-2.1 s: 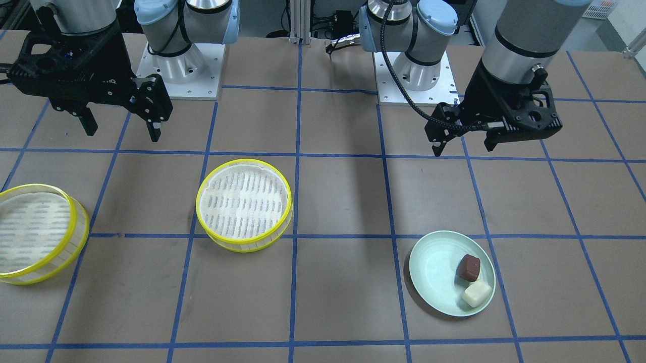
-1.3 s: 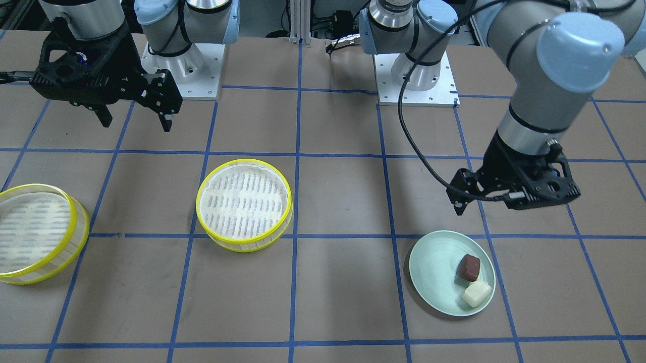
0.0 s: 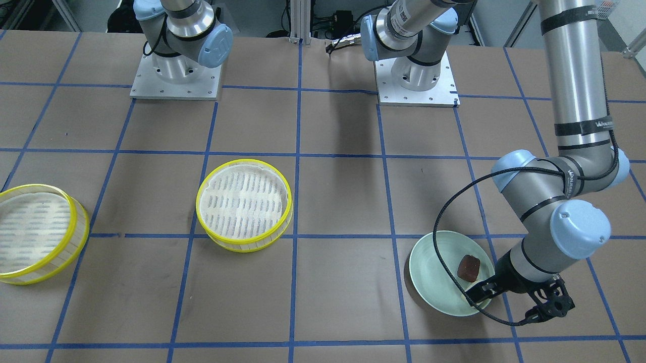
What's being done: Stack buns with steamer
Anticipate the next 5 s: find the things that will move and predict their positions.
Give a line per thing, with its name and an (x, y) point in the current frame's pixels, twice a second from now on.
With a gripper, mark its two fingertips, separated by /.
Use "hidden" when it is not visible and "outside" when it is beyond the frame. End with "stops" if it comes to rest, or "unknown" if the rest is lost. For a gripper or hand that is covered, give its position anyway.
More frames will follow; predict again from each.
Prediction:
white bun: (476, 293) (479, 292) (482, 290) (467, 281) (433, 263) (377, 242) (314, 220) (269, 203) (275, 203) hidden hidden
yellow-rimmed steamer tray: (34, 233) (34, 233) (34, 233) (35, 232) (35, 229) (36, 219) (37, 207) (42, 196) (60, 186) (117, 186) (174, 186)
robot's left gripper: (502, 289)/(470, 303) (487, 282)/(457, 295) (479, 288)/(467, 292) (478, 285)/(474, 287) (438, 265)/(434, 266) (334, 229)/(329, 230) (278, 197)/(273, 199) (266, 187)/(249, 192) (290, 189)/(250, 197) (389, 227)/(348, 234) (496, 238)/(459, 245)
robot's right gripper: outside outside outside outside outside outside outside outside (1, 184)/outside (68, 188)/(64, 187) (141, 178)/(138, 177)

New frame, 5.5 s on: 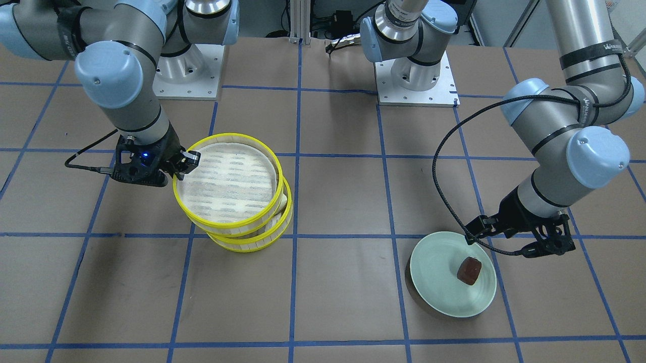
brown bun: (469, 270) (469, 270) (469, 270) (469, 271) (469, 272) (468, 272) (468, 266) (467, 259) (470, 252) (457, 241) (407, 218)
yellow-rimmed steamer tray: (229, 187) (233, 188) (237, 189) stops
robot's left gripper: (503, 236)/(468, 242) (502, 255)/(467, 261) (490, 258)/(458, 263) (483, 264)/(454, 269) (478, 266)/(453, 270) (467, 269)/(460, 270) (464, 266)/(460, 266) (465, 253)/(461, 254) (468, 244)/(463, 245) (465, 236)/(461, 237) (410, 213)/(405, 214)
robot's right gripper: (182, 176)/(179, 176) (192, 180)/(188, 179) (193, 182)/(190, 182) (197, 183)/(194, 182) (198, 187)/(194, 187) (196, 188)/(192, 188) (196, 188)/(192, 188) (192, 188)/(189, 187) (200, 190)/(182, 188) (204, 195)/(163, 191) (192, 155)/(144, 150)

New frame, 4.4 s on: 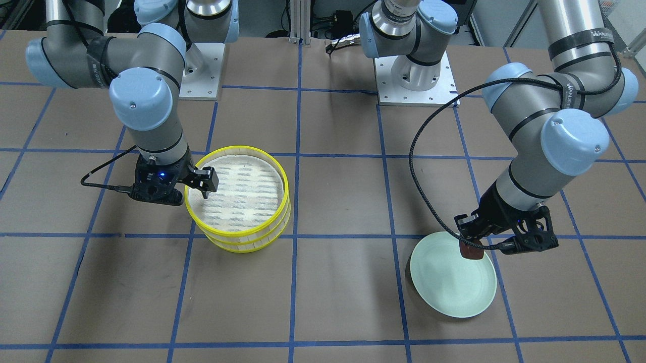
brown bun: (471, 247) (421, 225) (374, 209) (330, 199) (285, 188) (263, 183) stops
robot's left gripper: (469, 240)/(464, 241) (432, 220)/(428, 221) (350, 194)/(345, 195) (282, 172)/(277, 173) (272, 172)/(252, 174) (282, 168)/(241, 172) (316, 176)/(273, 177) (423, 169)/(376, 169) (486, 124)/(435, 126) (484, 141)/(435, 144) (484, 143)/(436, 147)
robot's right gripper: (205, 194)/(168, 190) (198, 173)/(153, 168) (177, 119)/(124, 114) (175, 105)/(119, 101) (178, 107)/(122, 106) stops

